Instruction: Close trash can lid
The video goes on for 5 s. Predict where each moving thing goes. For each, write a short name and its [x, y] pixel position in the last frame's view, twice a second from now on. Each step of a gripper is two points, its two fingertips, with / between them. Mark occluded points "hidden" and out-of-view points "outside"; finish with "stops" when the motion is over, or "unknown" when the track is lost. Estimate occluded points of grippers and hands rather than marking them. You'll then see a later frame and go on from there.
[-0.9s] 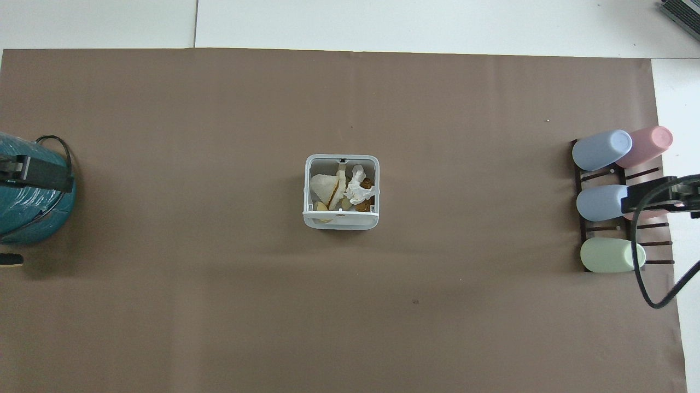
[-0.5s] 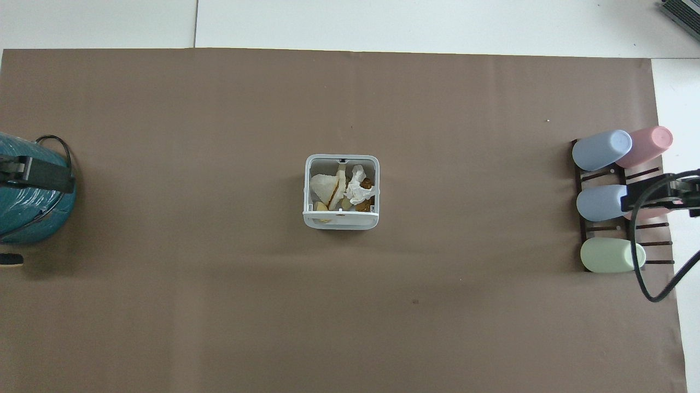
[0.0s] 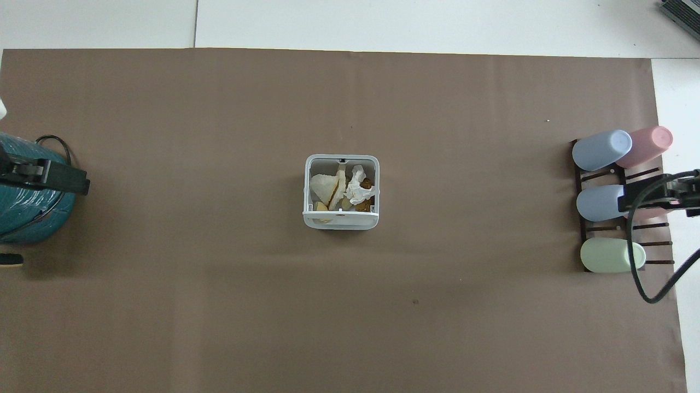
white trash can lid: [341, 217] [341, 217] [341, 217] [341, 217] [341, 217] [341, 207] [341, 196] stops
robot's left gripper: [82, 186]/[15, 179] [156, 204]/[135, 201] [223, 225]/[222, 225] [288, 234]/[287, 234] [329, 225]/[328, 225] [332, 199]/[331, 199] [329, 177]/[328, 177] [336, 164]/[335, 164] [339, 161]/[339, 161] [340, 161]/[339, 161] [336, 170]/[335, 170]

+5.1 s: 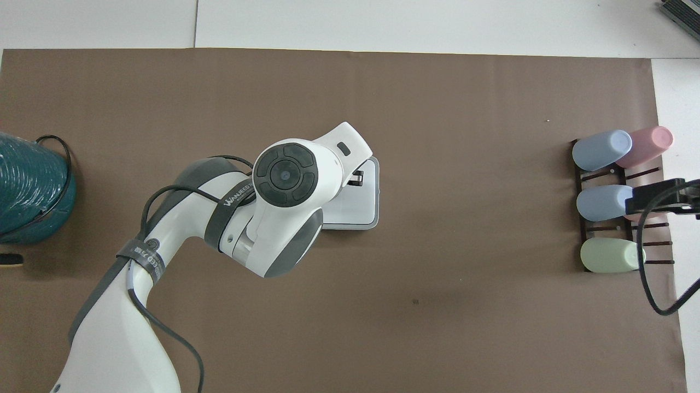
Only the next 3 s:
robot's left gripper: [334, 174]/[334, 174] [316, 189]/[315, 189] [254, 191]/[238, 190] [171, 181]/[117, 183] [96, 170]/[34, 168] [60, 163]/outside [46, 187]/outside

